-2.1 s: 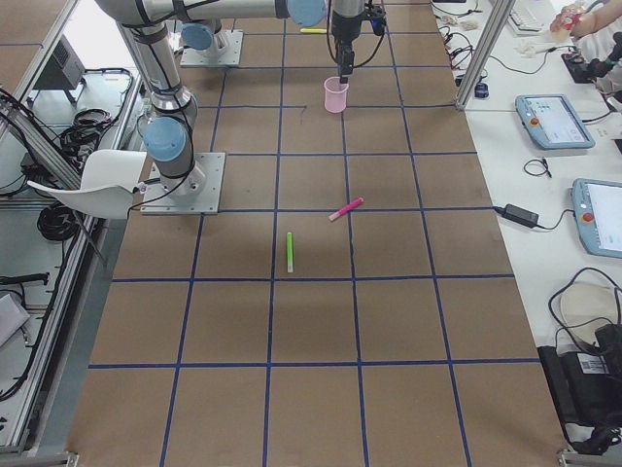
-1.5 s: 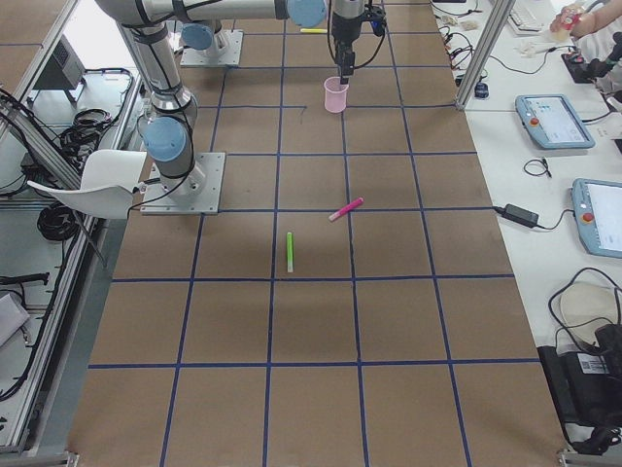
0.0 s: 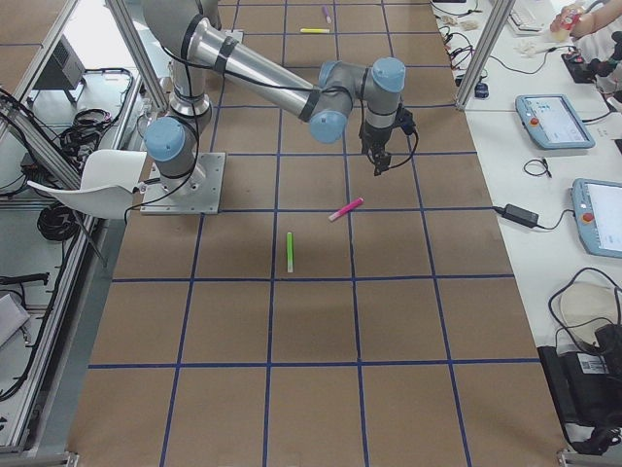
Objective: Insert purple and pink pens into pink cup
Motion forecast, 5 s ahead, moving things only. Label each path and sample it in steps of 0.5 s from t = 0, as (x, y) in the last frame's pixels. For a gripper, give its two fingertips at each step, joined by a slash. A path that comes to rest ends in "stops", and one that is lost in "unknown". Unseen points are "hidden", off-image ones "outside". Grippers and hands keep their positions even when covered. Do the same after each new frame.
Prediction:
pink pen: (346, 209) (346, 209) (346, 209) (346, 210) (346, 210) (356, 185) (355, 132) (349, 73) (347, 71) (344, 77) (342, 82)
robot's left gripper: outside outside outside outside outside outside (334, 2)/(318, 5) (334, 7)/(318, 9) (328, 10)/(323, 11) (328, 7)/(325, 7) outside
robot's right gripper: (365, 152)/(377, 173) (355, 181)/(370, 199) (352, 191)/(368, 207) (355, 198)/(363, 206) (359, 202)/(362, 205) (372, 183)/(375, 187) (375, 116)/(377, 120) (361, 54)/(363, 57) (352, 50)/(354, 53) (357, 59)/(359, 61) (354, 67)/(356, 70)

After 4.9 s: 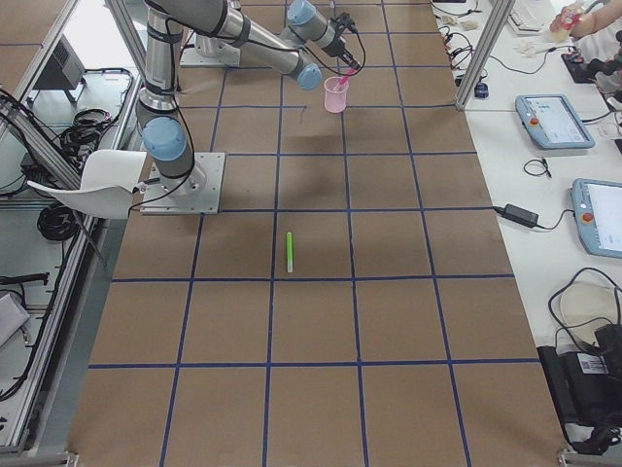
robot's left gripper: outside outside outside outside (320, 23)/(317, 24) (318, 42)/(315, 43) (323, 52)/(319, 53) (324, 57)/(320, 58) (325, 61)/(321, 62) (326, 63)/(322, 65) (332, 60)/(318, 66)
robot's right gripper: (356, 65)/(358, 68) (353, 71)/(358, 79) (377, 77)/(381, 96) (354, 72)/(357, 93) (329, 64)/(332, 85) (334, 66)/(338, 87) stops

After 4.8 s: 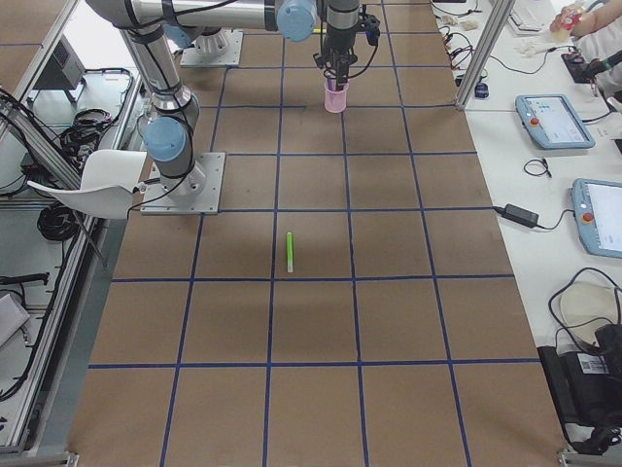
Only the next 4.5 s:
robot's left gripper: (327, 63)/(322, 66) (336, 48)/(318, 57) (339, 10)/(325, 21) outside outside stops

